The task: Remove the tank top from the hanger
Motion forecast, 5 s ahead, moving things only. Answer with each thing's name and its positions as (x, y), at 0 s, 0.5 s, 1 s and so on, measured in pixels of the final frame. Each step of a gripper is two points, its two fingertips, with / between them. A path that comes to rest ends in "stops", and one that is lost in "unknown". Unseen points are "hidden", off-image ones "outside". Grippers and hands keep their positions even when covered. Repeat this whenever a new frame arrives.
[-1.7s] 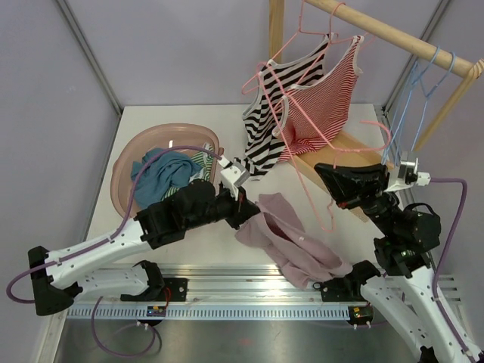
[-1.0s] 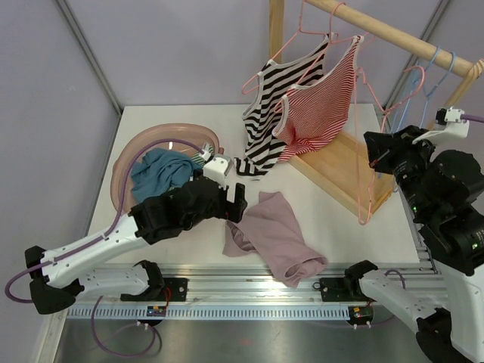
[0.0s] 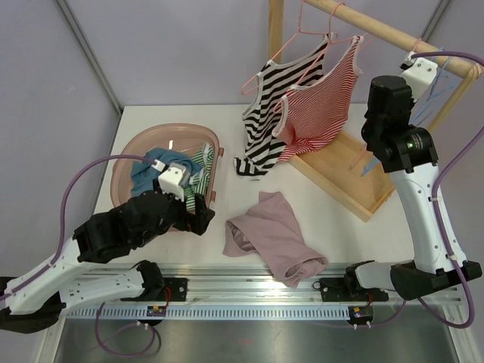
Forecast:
mauve tank top: (275, 238) (275, 238) (275, 238) (277, 238) (285, 237) (263, 222) (207, 158) (183, 157) (171, 160) stops
pink hanger: (393, 110) (393, 110) (391, 97) (383, 97) (401, 98) (397, 95) (398, 99) (392, 100) (388, 101) (389, 103) (392, 103)
robot's left gripper: (187, 201)/(214, 212) (213, 210)/(238, 222) (247, 229)/(270, 246) (264, 237)/(284, 254) (282, 244)/(283, 245) (261, 213)/(262, 214) (197, 153)/(199, 153) (146, 127)/(172, 121) (148, 149)/(178, 144) (161, 182)/(188, 185) (165, 186)/(191, 189)
robot's right gripper: (389, 106)/(389, 107) (384, 104)/(414, 121) (396, 133)/(428, 143) (351, 185)/(377, 173) (353, 206)/(376, 189) (354, 208)/(377, 190) (350, 206)/(373, 188) (347, 197)/(370, 182) (334, 147)/(354, 139) (312, 92)/(337, 101) (309, 69)/(333, 81)

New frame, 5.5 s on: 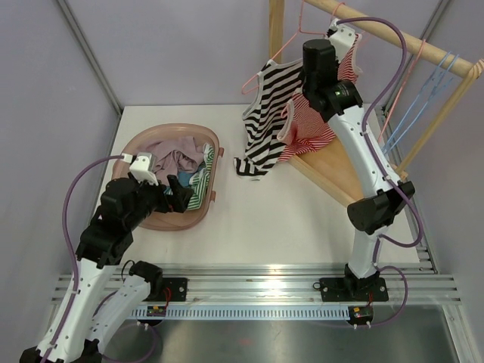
red and white striped tank top: (318, 108) (316, 114) (319, 119) (325, 131) (313, 183) (306, 198) (304, 203) (297, 210) (285, 223) (273, 234) (263, 230)
pink hanger: (326, 63) (324, 70) (332, 79) (340, 99) (321, 160) (306, 184) (306, 188) (305, 182) (306, 157) (306, 131) (341, 106)
robot's left gripper: (167, 186)/(193, 190) (171, 187)/(196, 191) (172, 187)/(196, 192) (173, 187)/(197, 192) (182, 162)/(207, 171) (229, 153)/(256, 173) (252, 150)/(271, 162) (232, 140)/(232, 140) (213, 145)/(213, 145) (245, 194)/(245, 194) (229, 189)/(229, 189)
robot's right gripper: (311, 68)/(319, 72) (311, 67)/(311, 67) (320, 57)/(320, 57) (329, 106)/(329, 106) (319, 168)/(319, 168) (309, 195)/(309, 195) (309, 202)/(309, 202) (308, 206)/(308, 206) (307, 221)/(307, 221) (303, 162)/(303, 162) (335, 130)/(335, 130)

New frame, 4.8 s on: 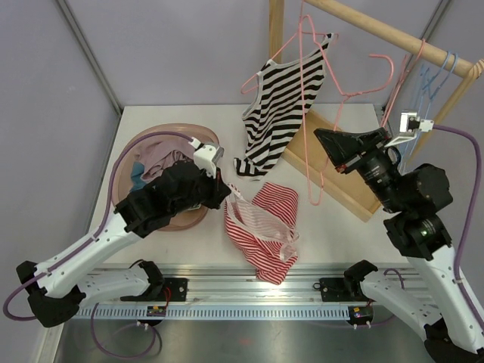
red and white striped tank top: (264, 231) (260, 229) (258, 231) (258, 231) (258, 231) (258, 231) (260, 232) (258, 231) (243, 198) (198, 164) (175, 171)
pink hanger: (331, 104) (361, 111) (359, 73) (370, 93) (370, 91) (380, 98) (377, 96) (373, 94) stops
robot's left gripper: (230, 190)/(230, 190) (219, 177)/(245, 185) (194, 187)/(221, 197) (188, 193)/(215, 203) (218, 208)/(244, 222) (244, 222)/(267, 238) (260, 231)/(272, 239) (254, 235)/(255, 235) (241, 199)/(242, 199) (186, 150)/(186, 150) (147, 153)/(174, 147)
robot's right gripper: (318, 129)/(318, 129) (347, 118)/(347, 118) (350, 81)/(350, 81) (363, 103)/(363, 103) (351, 97)/(378, 114) (325, 174)/(345, 158) (327, 253)/(335, 215) (330, 256)/(340, 217) (331, 254)/(343, 216) (329, 249)/(341, 213) (333, 237)/(349, 206)

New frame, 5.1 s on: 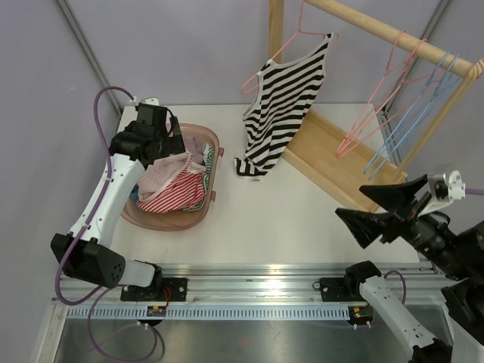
black and white striped tank top: (281, 108) (281, 108) (281, 108) (281, 108) (281, 108) (276, 120) (276, 121) (275, 121) (277, 149) (288, 203) (289, 216)
pink hanger: (291, 51) (291, 51) (291, 51) (291, 51) (291, 51) (293, 55) (296, 57) (302, 66) (301, 110) (305, 168) (312, 186)
robot's left gripper: (148, 154)/(176, 148) (156, 180)/(184, 178) (158, 192)/(184, 192) (158, 192)/(184, 191) (161, 192)/(187, 193) (162, 192)/(187, 193) (163, 192)/(188, 193) (163, 192)/(188, 193) (167, 177)/(194, 180) (212, 144)/(241, 162) (237, 143)/(251, 151)
robot's right gripper: (338, 206)/(360, 186) (309, 148)/(328, 143) (282, 94)/(302, 99) (268, 57)/(291, 66) (279, 44)/(296, 52) (289, 56)/(289, 57) (293, 48)/(293, 48) (296, 57)/(296, 57) (300, 114)/(301, 114) (311, 181)/(311, 180) (318, 200)/(318, 200)

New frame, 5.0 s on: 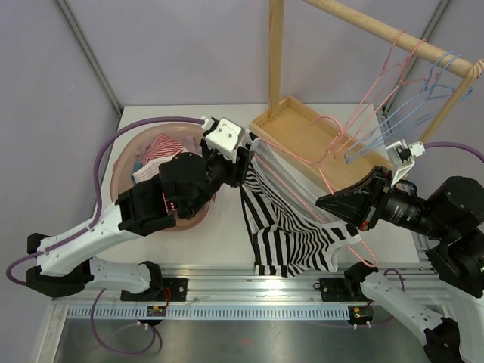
black and white striped tank top: (289, 216) (284, 216) (281, 222) (270, 232) (268, 239) (266, 238) (266, 237) (266, 237) (266, 237) (267, 238) (276, 239)
pink hanger: (312, 186) (312, 195) (312, 191) (337, 118) (357, 98) (356, 75) (361, 87) (361, 89) (366, 90) (361, 89) (361, 88)
robot's left gripper: (237, 143)/(253, 152) (229, 140)/(229, 140) (228, 146)/(228, 146) (248, 191)/(248, 191) (235, 175)/(262, 185) (203, 178)/(232, 188) (178, 190)/(207, 201) (181, 193)/(209, 205) (191, 193)/(219, 204) (246, 214)/(271, 230) (264, 237)/(286, 253)
robot's right gripper: (317, 199)/(317, 199) (318, 209)/(318, 208) (320, 233)/(320, 232) (312, 154)/(313, 154) (337, 113)/(337, 113) (340, 82)/(341, 82) (350, 95)/(351, 95) (347, 95)/(359, 102) (313, 118)/(340, 119) (332, 208)/(351, 185) (339, 235)/(357, 210)

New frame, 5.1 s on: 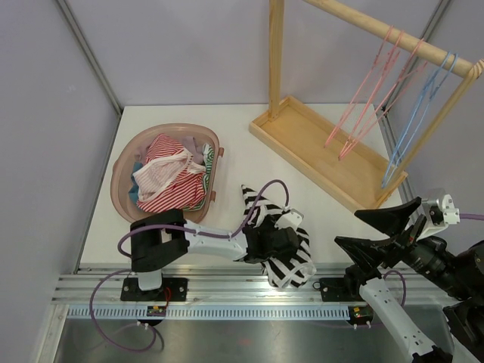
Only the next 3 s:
black and white striped tank top: (278, 239) (268, 229) (225, 184) (170, 161) (161, 174) stops
robot's left gripper: (269, 237)/(288, 251) (268, 241)/(269, 241) (218, 170)/(218, 170) (145, 153)/(166, 147) (128, 161)/(159, 153) (96, 214)/(130, 207) (91, 229)/(126, 224)
robot's right gripper: (337, 235)/(355, 211) (335, 237)/(353, 213) (334, 235)/(352, 211) (324, 229)/(340, 208) (331, 206)/(355, 199) (363, 198)/(397, 199) (375, 205)/(412, 208)

